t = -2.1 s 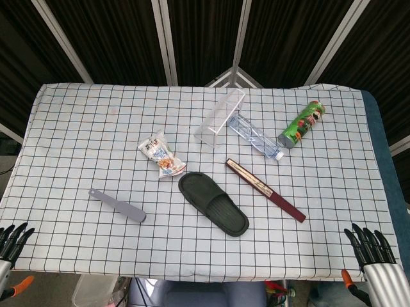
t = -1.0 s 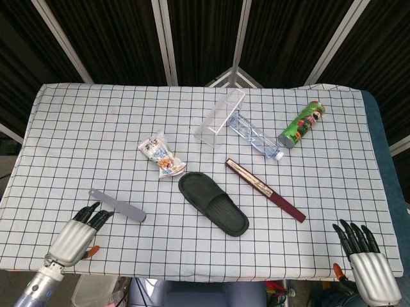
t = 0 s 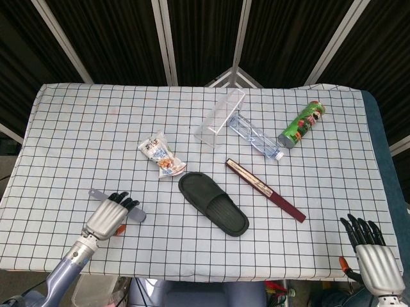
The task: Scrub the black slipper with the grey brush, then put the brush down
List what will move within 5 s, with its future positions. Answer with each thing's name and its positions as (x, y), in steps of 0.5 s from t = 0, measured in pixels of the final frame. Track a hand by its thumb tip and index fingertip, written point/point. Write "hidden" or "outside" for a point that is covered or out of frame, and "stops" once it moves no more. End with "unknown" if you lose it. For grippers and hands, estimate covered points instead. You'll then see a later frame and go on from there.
grey brush: (119, 206) (119, 206) (119, 207) (118, 208) (117, 208) (115, 206) (127, 184) (146, 164) (161, 165) (171, 167) (176, 169)
left robot hand: (125, 226)/(138, 202) (126, 224)/(137, 204) (127, 223)/(136, 207) (128, 223)/(136, 209) (129, 222)/(135, 207) (129, 217)/(135, 203) (142, 195)/(147, 181) (161, 174)/(164, 160) (175, 175)/(179, 162) (185, 178)/(189, 165) (190, 180)/(194, 167)
right robot hand: (341, 257)/(340, 218) (342, 256)/(342, 217) (343, 255)/(343, 216) (344, 255)/(345, 216) (345, 255)/(345, 216) (343, 254)/(343, 215) (295, 253)/(286, 216) (237, 257)/(217, 229) (226, 260)/(206, 234) (231, 259)/(211, 235) (237, 257)/(217, 233)

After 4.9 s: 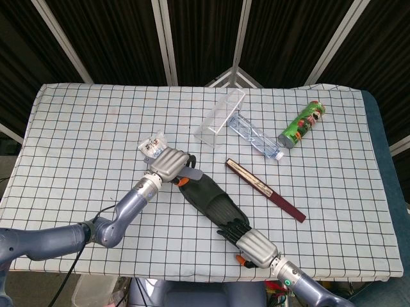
grey brush: (174, 168) (183, 170) (187, 176) (192, 182) (190, 182) (178, 182) (188, 182) (197, 182) (193, 183) (176, 183) (170, 182)
left robot hand: (188, 179)/(192, 167) (196, 182)/(201, 169) (201, 187)/(206, 173) (204, 194)/(210, 180) (203, 195)/(209, 180) (191, 193)/(194, 179) (202, 193)/(207, 179) (211, 195)/(217, 181) (208, 196)/(211, 182) (190, 194)/(193, 181) (184, 193)/(187, 178)
right robot hand: (237, 256)/(217, 232) (234, 260)/(215, 237) (233, 263)/(213, 240) (231, 263)/(211, 240) (233, 263)/(213, 240) (233, 262)/(213, 239) (233, 263)/(213, 240) (233, 263)/(214, 240) (233, 262)/(214, 239) (233, 262)/(213, 239) (236, 260)/(215, 237)

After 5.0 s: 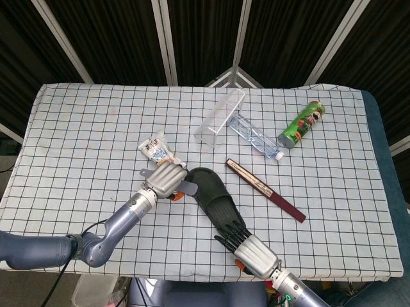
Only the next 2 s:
grey brush: (170, 182) (144, 192) (119, 205) (115, 207) (115, 207)
left robot hand: (184, 193)/(187, 178) (158, 202)/(164, 188) (133, 214)/(141, 200) (131, 220)/(145, 187) (110, 221)/(119, 179)
right robot hand: (236, 260)/(215, 237) (273, 247)/(260, 222) (312, 235)/(305, 203) (319, 234)/(313, 201) (340, 233)/(342, 195)

